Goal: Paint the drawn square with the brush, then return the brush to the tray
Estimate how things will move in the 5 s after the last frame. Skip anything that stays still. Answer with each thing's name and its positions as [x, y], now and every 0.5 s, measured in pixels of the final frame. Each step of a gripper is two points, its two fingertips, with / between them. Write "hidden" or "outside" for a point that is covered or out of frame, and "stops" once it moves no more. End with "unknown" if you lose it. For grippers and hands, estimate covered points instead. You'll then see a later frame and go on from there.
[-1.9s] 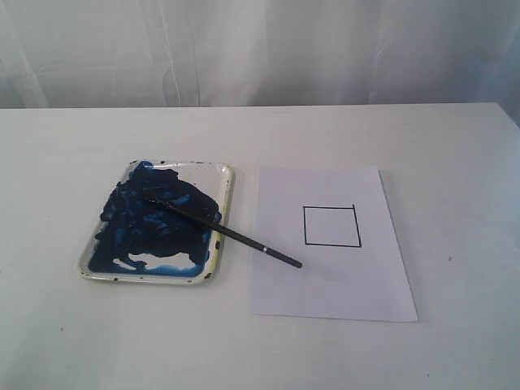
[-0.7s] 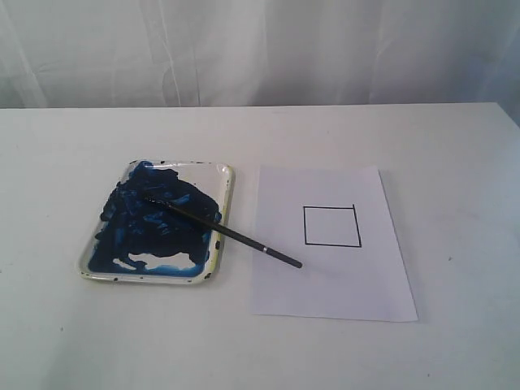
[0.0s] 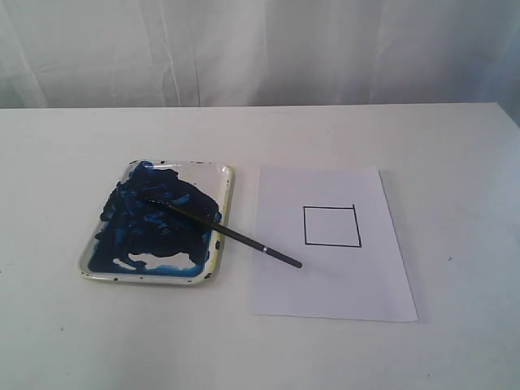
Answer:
robot's left gripper: outside outside outside [59, 159]/[62, 160] [68, 181]/[71, 181] stops
robot's right gripper: outside outside [449, 114]/[481, 108] [399, 132]/[429, 124] [360, 141]/[389, 132] [360, 133]/[391, 133] [374, 142]/[407, 143] [371, 154]/[402, 153] [371, 158]/[401, 154] [372, 162]/[402, 157] [373, 165]/[401, 157]

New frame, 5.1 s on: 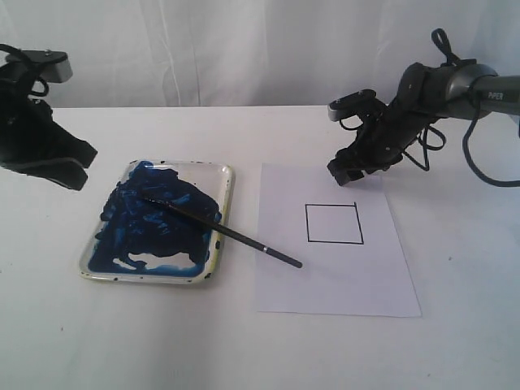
robot's left gripper: [81, 183]/[88, 184] [146, 165]/[170, 185] [154, 193]/[193, 188] [206, 210]/[244, 196] [228, 222]/[265, 205] [244, 229]/[281, 211] [229, 233]/[264, 213] [237, 246]/[269, 225] [237, 253]/[267, 231] [230, 256]/[260, 234] [230, 263]/[260, 241]

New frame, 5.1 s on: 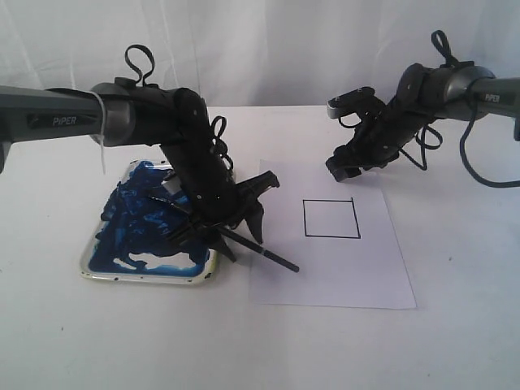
black paintbrush: [222, 231] [225, 230] [224, 227] [221, 203] [212, 165] [172, 146] [132, 128] [147, 122] [177, 130] [200, 142] [211, 150]
robot's left gripper: [232, 262]/[261, 240] [241, 255]/[254, 245] [242, 254]/[253, 245] [233, 232]/[244, 224] [205, 199]/[220, 197] [156, 185]/[166, 193] [86, 133]/[92, 146] [106, 116]/[109, 130] [133, 104]/[131, 119] [161, 118]/[157, 132] [178, 121]/[173, 134]

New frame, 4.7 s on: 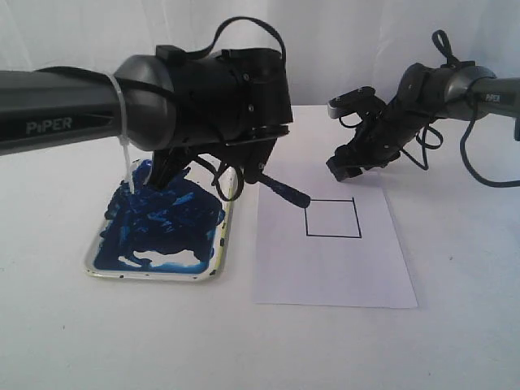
black paintbrush: [207, 148] [213, 151] [222, 155] [239, 155] [256, 151] [263, 150] [265, 153] [265, 156] [266, 160] stops
robot's left gripper: [171, 117]/[166, 131] [182, 126]/[176, 139] [198, 126]/[193, 139] [214, 126]/[208, 139] [231, 117]/[225, 129] [238, 110]/[232, 121] [239, 126]/[231, 140] [242, 122]/[236, 134] [238, 133]/[233, 145] [241, 133]/[236, 145] [233, 137]/[229, 149]

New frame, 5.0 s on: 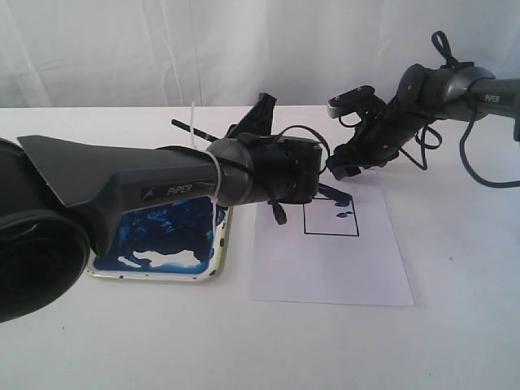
black paintbrush: [262, 161] [262, 161] [262, 164] [256, 167] [251, 167] [248, 168] [245, 170] [233, 165] [232, 157] [232, 161] [232, 162]
white paper with drawn square: [327, 231] [327, 231] [327, 231] [327, 231] [330, 232] [335, 232] [340, 233] [316, 228] [310, 227] [315, 228] [318, 229]
robot's left gripper: [233, 137]/[229, 149] [237, 139]/[233, 151] [232, 139]/[229, 151] [227, 146]/[224, 158] [221, 144]/[218, 156] [226, 144]/[223, 157] [212, 148]/[209, 161] [201, 140]/[197, 152] [203, 127]/[198, 139] [205, 144]/[201, 156] [202, 129]/[198, 141]

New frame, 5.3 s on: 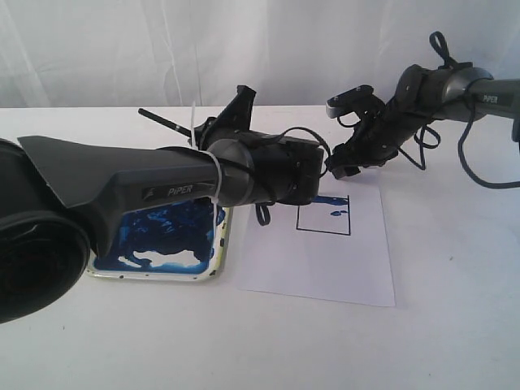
black paintbrush: [232, 158] [228, 163] [215, 163] [220, 168] [225, 174] [230, 180] [233, 163] [230, 178] [219, 173] [241, 179] [258, 184]
white paper with drawn square: [317, 228] [317, 228] [317, 228] [324, 229] [331, 230] [338, 232] [351, 231] [351, 231] [352, 231] [367, 230] [379, 230]
robot's left gripper: [202, 128]/[198, 140] [201, 132]/[198, 145] [186, 133]/[183, 146] [188, 145]/[185, 158] [191, 156]/[188, 169] [201, 160]/[198, 172] [205, 142]/[202, 154] [201, 158]/[198, 171] [191, 156]/[189, 169] [201, 168]/[199, 181] [230, 173]/[227, 186]

